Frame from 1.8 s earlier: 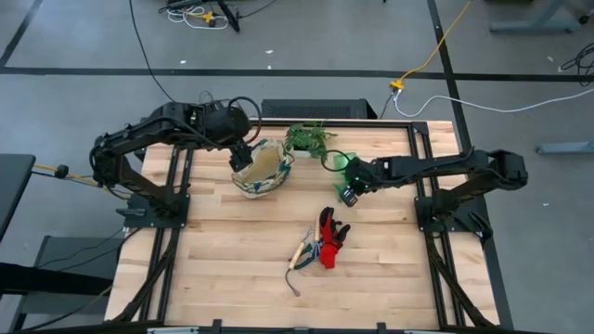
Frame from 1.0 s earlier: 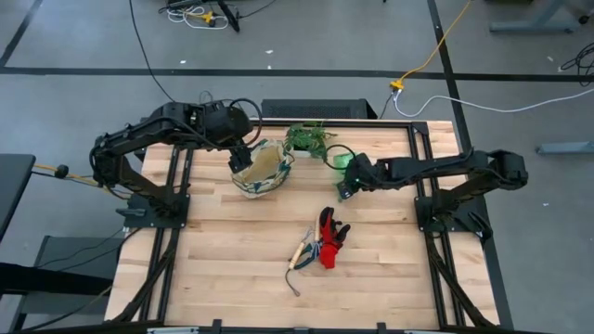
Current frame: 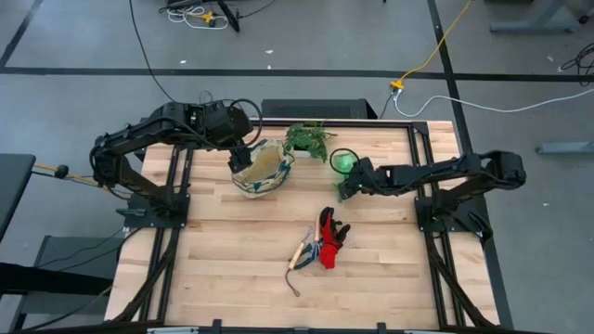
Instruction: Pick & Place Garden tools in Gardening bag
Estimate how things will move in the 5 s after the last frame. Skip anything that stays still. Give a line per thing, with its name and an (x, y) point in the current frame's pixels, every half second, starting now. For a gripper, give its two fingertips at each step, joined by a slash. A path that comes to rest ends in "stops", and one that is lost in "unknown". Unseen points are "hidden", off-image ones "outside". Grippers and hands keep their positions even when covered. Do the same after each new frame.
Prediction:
green spray bottle: (345, 175) (345, 175) (345, 175) (344, 174) (343, 175) (347, 169) (342, 161) (334, 166) (325, 169) (321, 177) (321, 180)
robot's left gripper: (240, 126)/(251, 148) (240, 126)/(251, 148) (240, 126)/(251, 148) (240, 126)/(251, 148) (241, 126)/(252, 148) (243, 128)/(254, 151) (243, 128)/(254, 151) (249, 131)/(259, 153) (266, 138)/(272, 161) (295, 150)/(297, 174) (313, 153)/(312, 177)
robot's right gripper: (343, 183)/(355, 178) (340, 184)/(353, 179) (340, 184)/(352, 180) (343, 182)/(349, 180) (343, 184)/(349, 181) (352, 178)/(357, 173) (349, 163)/(353, 156) (345, 160)/(344, 154) (336, 162)/(334, 159) (334, 167)/(332, 165) (334, 171)/(331, 168)

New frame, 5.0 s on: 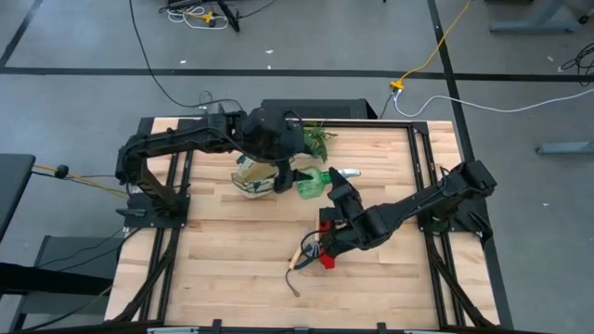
green spray bottle: (321, 180) (320, 180) (320, 180) (320, 185) (320, 191) stops
robot's left gripper: (313, 153)/(312, 177) (320, 159)/(321, 181) (327, 167)/(327, 188) (327, 179)/(325, 198) (327, 188)/(324, 203) (327, 189)/(324, 200) (326, 190)/(324, 202) (327, 188)/(325, 200) (329, 182)/(328, 195) (331, 188)/(331, 201) (330, 194)/(329, 203)
robot's right gripper: (334, 171)/(331, 168) (332, 170)/(330, 167) (332, 170)/(330, 167) (331, 173)/(329, 171) (331, 179)/(329, 177) stops

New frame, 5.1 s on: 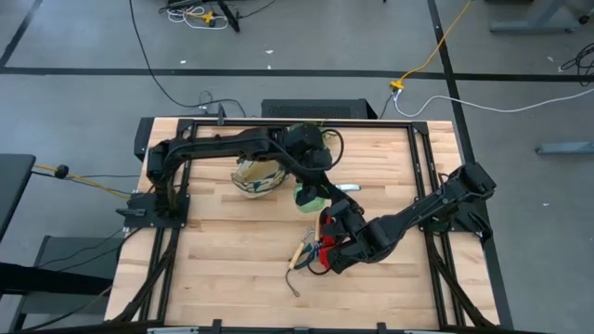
green spray bottle: (320, 196) (319, 195) (319, 193) (314, 190) (299, 181) (274, 157) (259, 155) (259, 157) stops
robot's left gripper: (330, 193)/(329, 202) (329, 193)/(328, 201) (327, 189)/(326, 198) (322, 186)/(322, 195) (307, 173)/(308, 183) (287, 146)/(290, 157) (267, 144)/(271, 154) (263, 147)/(267, 156) (263, 150)/(267, 158) (259, 151)/(264, 158) (258, 148)/(263, 156)
robot's right gripper: (332, 183)/(329, 181) (332, 183)/(329, 181) (333, 183)/(329, 180) (334, 183)/(330, 179) (338, 179)/(337, 173) stops

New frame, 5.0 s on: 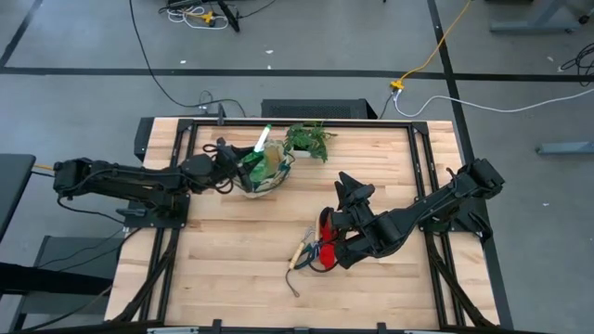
green spray bottle: (258, 160) (264, 160) (270, 156) (274, 159) stops
robot's left gripper: (258, 148)/(263, 156) (265, 149)/(270, 157) (270, 145)/(275, 152) (274, 149)/(279, 156) (273, 147)/(281, 159) (275, 137)/(285, 150) (294, 136)/(302, 151) (296, 194)/(298, 210) (291, 227)/(296, 242) (288, 243)/(296, 255) (291, 251)/(300, 261)
robot's right gripper: (336, 182)/(340, 173) (336, 182)/(340, 173) (335, 182)/(340, 173) (335, 182)/(340, 173) (335, 182)/(340, 173) (335, 182)/(340, 173) (331, 191)/(334, 180) (328, 203)/(330, 190) stops

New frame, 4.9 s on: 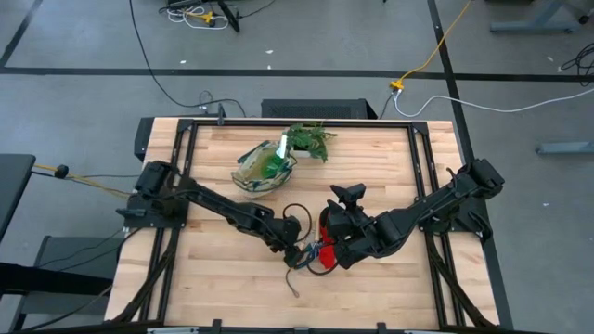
wooden-handled mini rake: (301, 248) (301, 248) (301, 248) (303, 248) (303, 246) (292, 220) (269, 189) (253, 167) (253, 159) stops
red and black gloves: (331, 238) (331, 238) (331, 238) (340, 246) stops
wooden-handled mini trowel: (316, 238) (316, 238) (316, 238) (325, 244) stops
robot's left gripper: (290, 250)/(300, 261) (294, 252)/(303, 262) (295, 254)/(302, 262) (297, 258)/(299, 260) (298, 255)/(300, 257) (289, 228)/(291, 231) (266, 195)/(269, 198) (247, 175)/(251, 178) (247, 160)/(250, 163) (255, 159)/(258, 162) (258, 163)/(260, 166)

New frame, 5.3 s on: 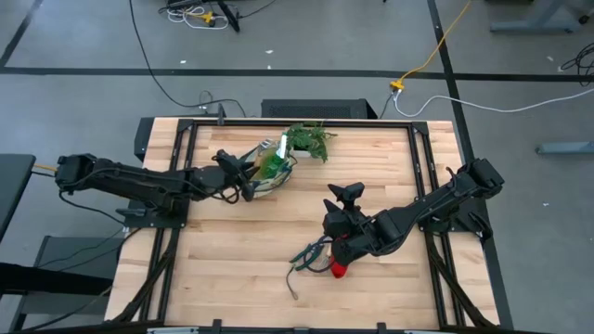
robot's left gripper: (257, 164)/(260, 167) (256, 167)/(259, 173) (262, 167)/(266, 174) (273, 196)/(273, 203) (277, 225)/(278, 231) (286, 246)/(287, 252) (294, 250)/(297, 257) (295, 251)/(298, 257) (294, 255)/(298, 261) stops

